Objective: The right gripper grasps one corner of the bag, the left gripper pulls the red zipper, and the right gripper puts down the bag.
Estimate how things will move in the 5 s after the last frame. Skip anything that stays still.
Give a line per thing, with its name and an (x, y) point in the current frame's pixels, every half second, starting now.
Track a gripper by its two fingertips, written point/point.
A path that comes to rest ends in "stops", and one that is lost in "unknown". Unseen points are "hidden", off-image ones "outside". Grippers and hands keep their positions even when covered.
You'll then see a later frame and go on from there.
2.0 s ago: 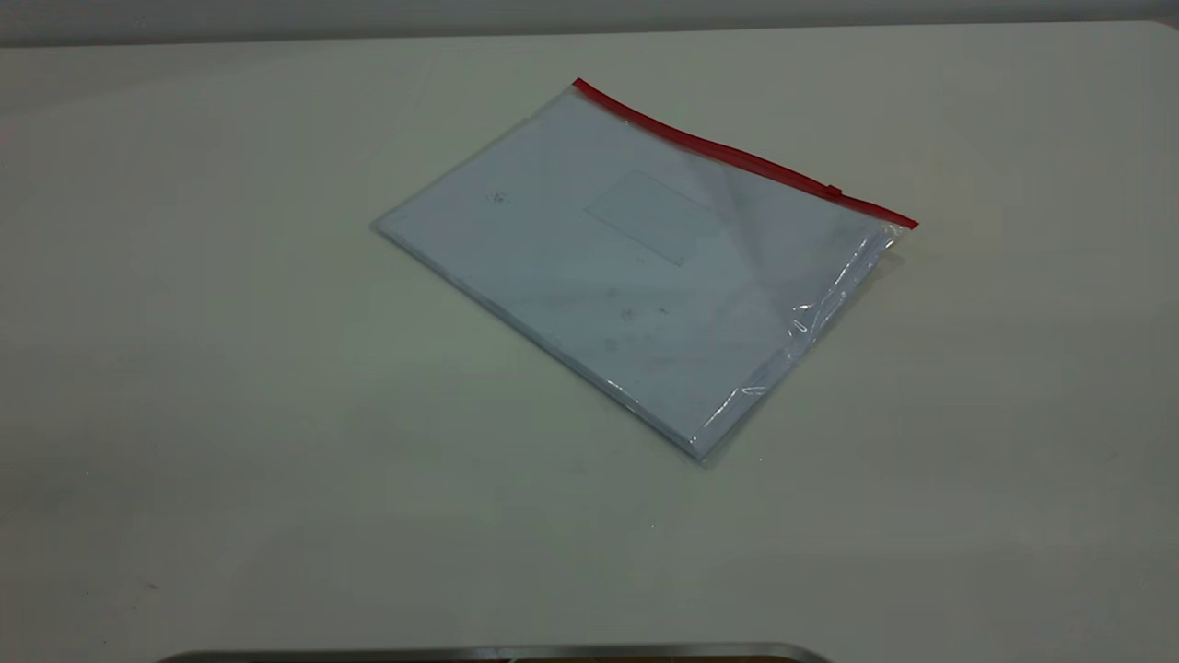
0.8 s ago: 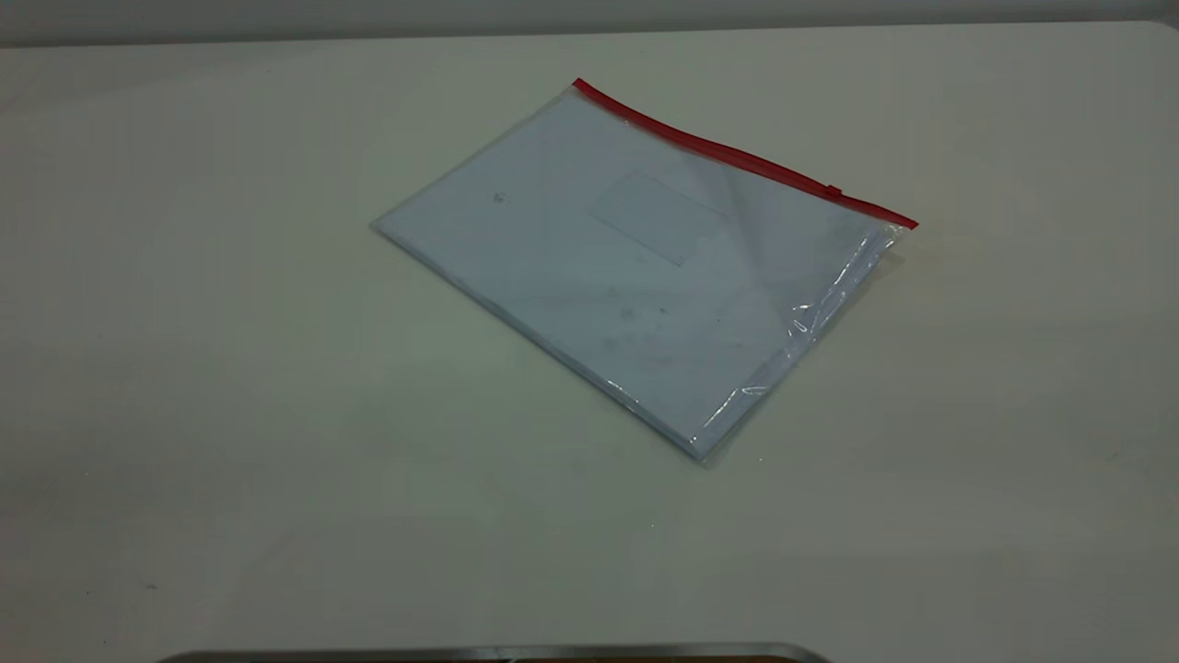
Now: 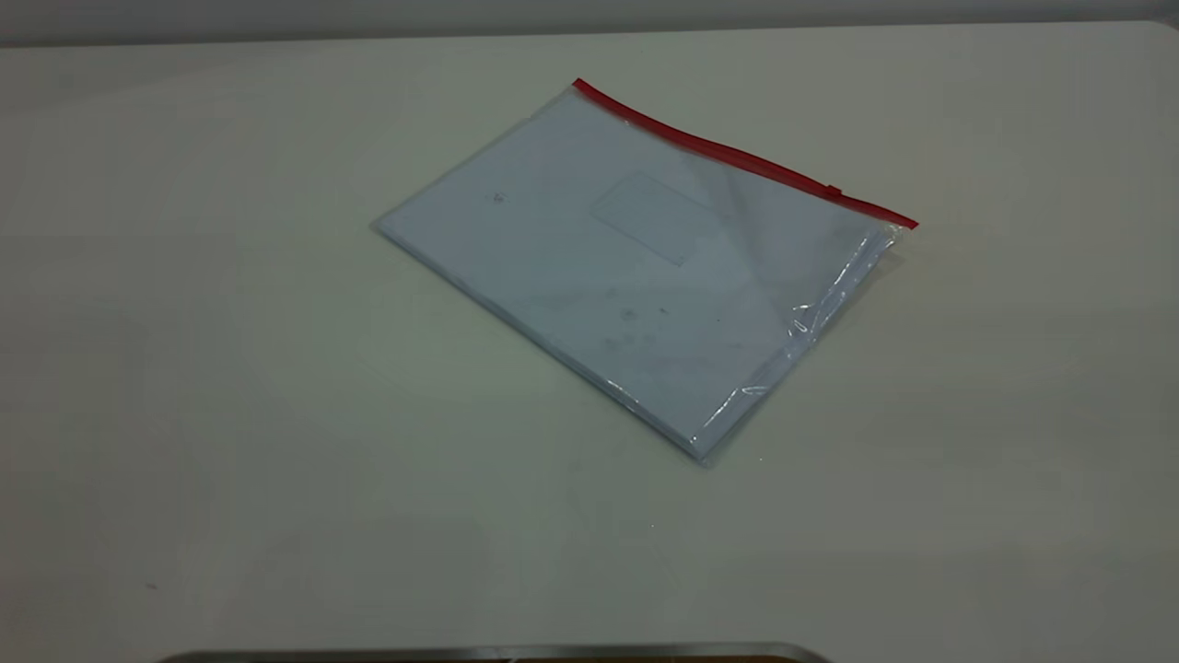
clear plastic bag with red zipper: (645, 256) (645, 256) (645, 256) (645, 256) (645, 256) (645, 256) (645, 256) (644, 254) (637, 241) (571, 277) (512, 296)
robot's left gripper: outside outside outside outside outside outside outside outside (252, 18)/(315, 30) outside/(477, 35) (522, 67)/(550, 122)
robot's right gripper: outside outside (1159, 73)/outside (905, 156)/(958, 181) (860, 199)/(903, 225) (883, 222)/(927, 254) (866, 244)/(905, 272) (843, 230)/(871, 255) (819, 214)/(821, 215) (735, 198)/(735, 196) (669, 181)/(669, 179)

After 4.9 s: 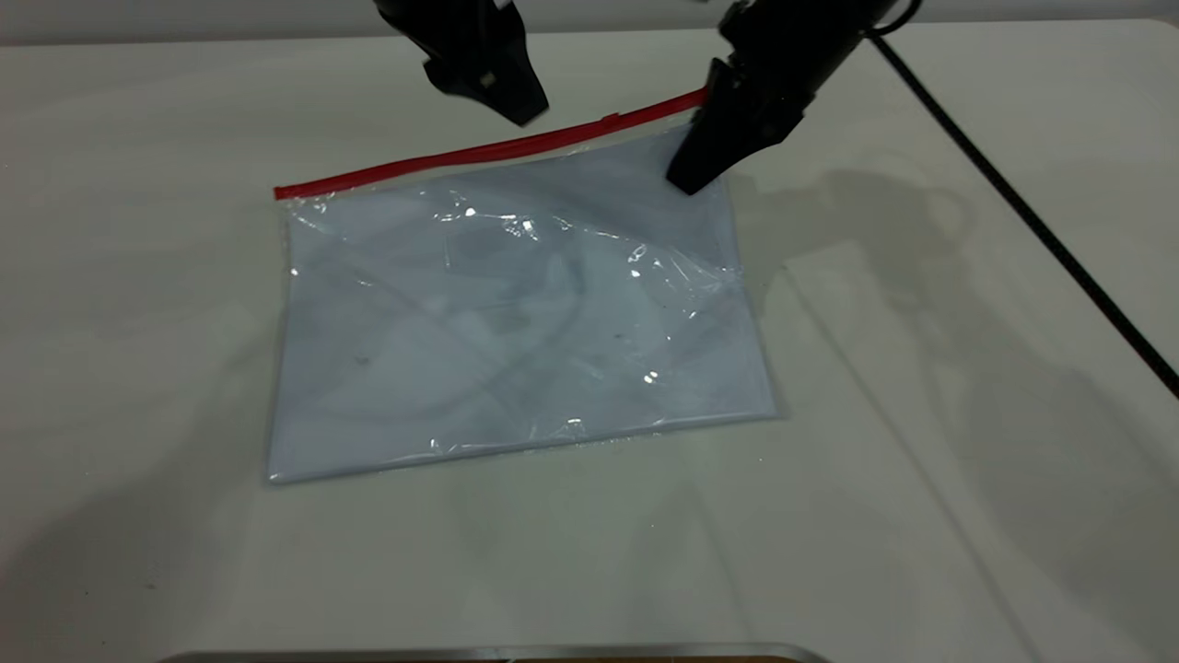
clear plastic bag with red zipper: (516, 295) (495, 304) (494, 304) (494, 304) (494, 304) (533, 285) (591, 257) (623, 249) (642, 251) (651, 275) (654, 284)
robot's left gripper: (513, 55)/(543, 108) (552, 78)/(578, 135) (591, 104)/(618, 162) (595, 117)/(614, 159) (600, 128)/(604, 139) (593, 126)/(595, 132) (523, 116)/(525, 120) (422, 128)/(424, 132) (370, 141)/(376, 148) (301, 28)/(351, 46) outside
robot's right gripper: (678, 178)/(678, 176) (655, 182)/(654, 180) (655, 182)/(654, 180) (655, 182)/(654, 180) (655, 182)/(654, 180) (667, 171)/(667, 169) (762, 127)/(762, 127) (805, 121)/(807, 120) (811, 127)/(817, 124) (838, 51)/(868, 43) outside

